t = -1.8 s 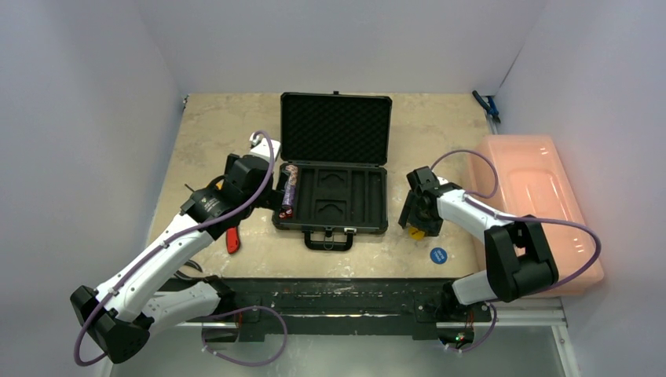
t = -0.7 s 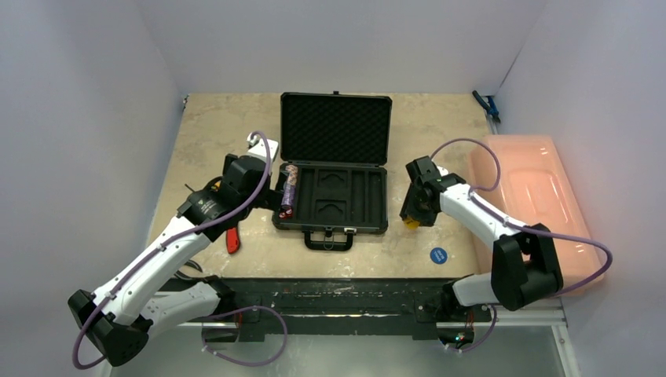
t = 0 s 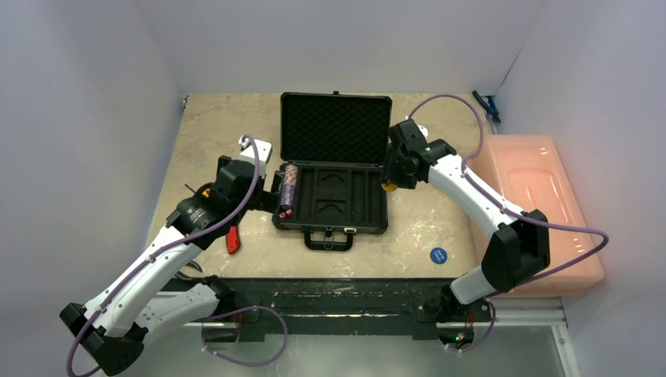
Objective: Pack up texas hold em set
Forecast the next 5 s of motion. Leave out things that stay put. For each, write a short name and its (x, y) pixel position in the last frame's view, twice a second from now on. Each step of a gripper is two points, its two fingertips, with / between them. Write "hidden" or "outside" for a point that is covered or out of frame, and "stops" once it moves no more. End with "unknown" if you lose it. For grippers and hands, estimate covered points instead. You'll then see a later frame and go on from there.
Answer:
yellow round poker button: (390, 183) (356, 182) (332, 178) stops
robot's right gripper: (383, 181)/(397, 185) (344, 180)/(358, 181) (326, 177)/(340, 177) (327, 179)/(340, 179) (327, 180)/(340, 180) (326, 180)/(339, 180) (328, 179)/(341, 179) (324, 178)/(344, 178) (320, 177)/(347, 177) (334, 169)/(364, 171) (355, 187)/(385, 190)

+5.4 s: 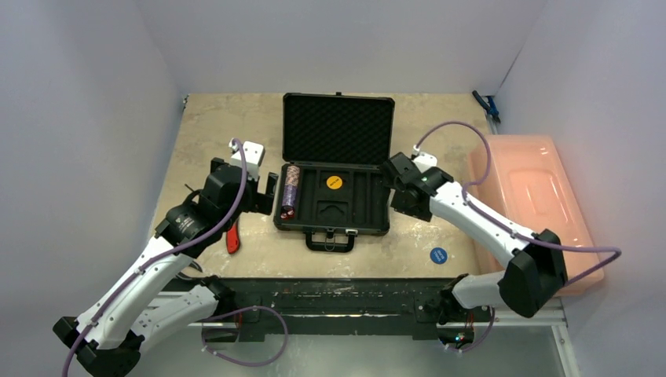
robot's left gripper: (237, 181)/(271, 191) (239, 182)/(273, 192) (241, 182)/(274, 192) (240, 182)/(274, 192) (240, 182)/(273, 192) (240, 182)/(273, 192) (240, 182)/(273, 192) (264, 185)/(293, 198) (329, 203)/(350, 221) (395, 213)/(410, 237) (426, 235)/(434, 262)
robot's right gripper: (387, 204)/(417, 214) (409, 219)/(436, 235) (424, 228)/(448, 247) (426, 237)/(446, 258) (427, 230)/(439, 249) (421, 229)/(434, 246) (396, 213)/(412, 227) (392, 160)/(417, 175) (405, 90)/(435, 106) (458, 72)/(489, 85) (435, 85)/(466, 96)

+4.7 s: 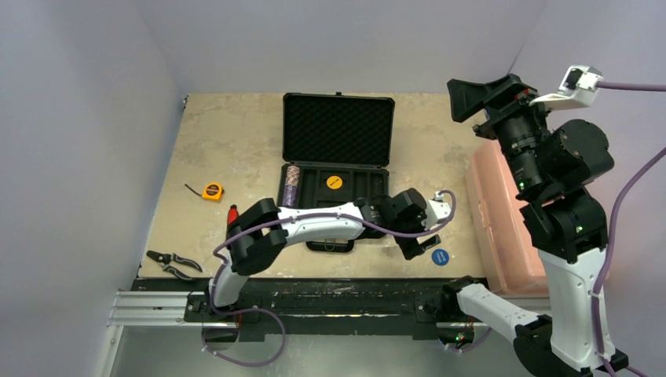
robot's left gripper: (413, 227)/(424, 253) (437, 234)/(444, 260) (439, 245)/(445, 272) (446, 249)/(449, 271) (444, 246)/(447, 263) (420, 236)/(423, 250) (405, 231)/(414, 255) (426, 236)/(435, 257) (427, 239)/(435, 259) (433, 243)/(440, 263) (435, 246)/(440, 260)
robot's right gripper: (450, 78)/(481, 89) (428, 87)/(458, 97) (416, 87)/(446, 97) (409, 89)/(438, 98) (405, 89)/(433, 99) (401, 90)/(429, 100) (399, 93)/(426, 104) stops

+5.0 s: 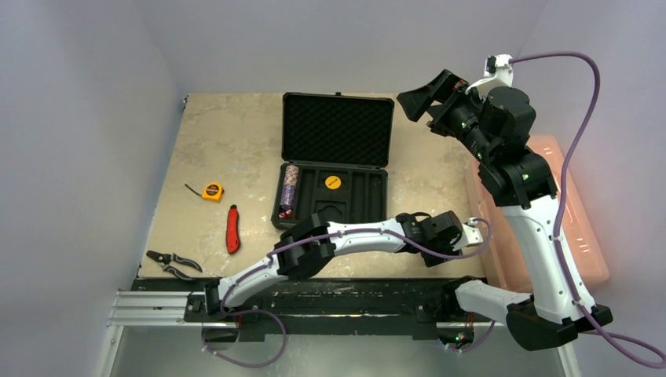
robot's left gripper: (436, 246)/(440, 260) (429, 246)/(433, 258) (415, 245)/(419, 258) (408, 246)/(412, 259) (410, 238)/(416, 251) (392, 217)/(400, 229) (354, 195)/(364, 203) (330, 197)/(341, 202) (327, 206)/(335, 210) (330, 209)/(338, 211) (329, 212)/(338, 215)
robot's right gripper: (401, 94)/(427, 105) (401, 94)/(427, 105) (402, 97)/(428, 108) (406, 100)/(432, 111) (413, 100)/(440, 111) stops

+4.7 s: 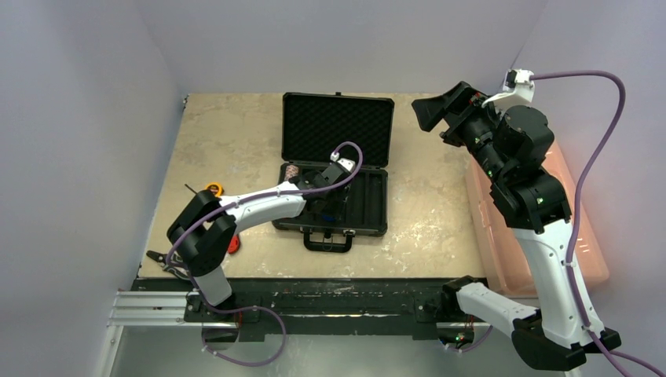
yellow round poker button: hidden hidden hidden hidden (333, 182) (333, 182) (333, 182) (333, 182) (332, 182) (335, 181) (345, 172)
blue round poker button: (328, 215) (329, 214) (330, 213) hidden (330, 213) (330, 213) (330, 213) (330, 213) (329, 214) (330, 212) (336, 201)
row of poker chips: (289, 190) (289, 190) (289, 190) (289, 190) hidden (289, 190) (289, 190) (289, 190) (288, 190) (291, 186) (302, 172)
robot's left gripper: (331, 210)/(339, 213) (325, 207)/(335, 210) (326, 208)/(335, 211) (329, 212)/(341, 216) (311, 196)/(330, 202) (281, 223)/(299, 227) (270, 248)/(285, 249) (271, 257)/(281, 257) (286, 248)/(294, 247) (293, 237)/(300, 237) (295, 218)/(301, 218)
robot's right gripper: (416, 100)/(444, 111) (415, 100)/(443, 111) (415, 100)/(442, 111) (407, 98)/(435, 108) (383, 76)/(412, 87) (368, 69)/(393, 78) (381, 80)/(394, 86) (375, 96)/(375, 96) (360, 110)/(360, 110) (357, 112)/(357, 112) (359, 122)/(359, 122)

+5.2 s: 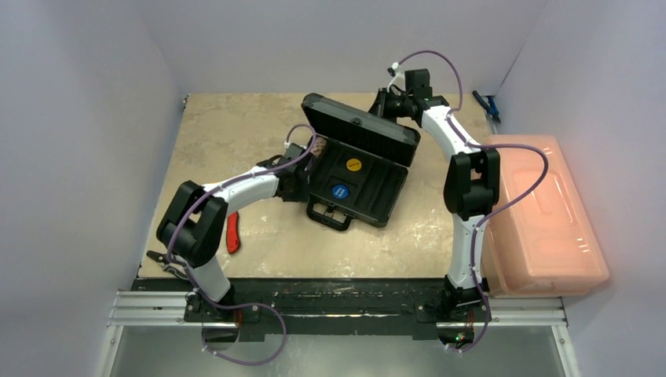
black poker case: (354, 161) (352, 173) stops
robot's left gripper: (300, 200)/(306, 199) (290, 205)/(296, 204) (286, 211)/(293, 211) (289, 208)/(302, 206) (280, 203)/(305, 202) (265, 210)/(290, 208) (271, 222)/(289, 221) (283, 230)/(296, 230) (290, 234)/(299, 233) (305, 223)/(307, 222) (321, 224)/(321, 224)
robot's right gripper: (360, 122)/(360, 122) (361, 126)/(361, 126) (356, 118)/(359, 119) (344, 126)/(349, 126) (345, 142)/(367, 138) (363, 151)/(389, 149) (361, 157)/(377, 154) (354, 175)/(362, 174) (357, 191)/(363, 191) (355, 187)/(362, 186) (355, 183)/(361, 183)

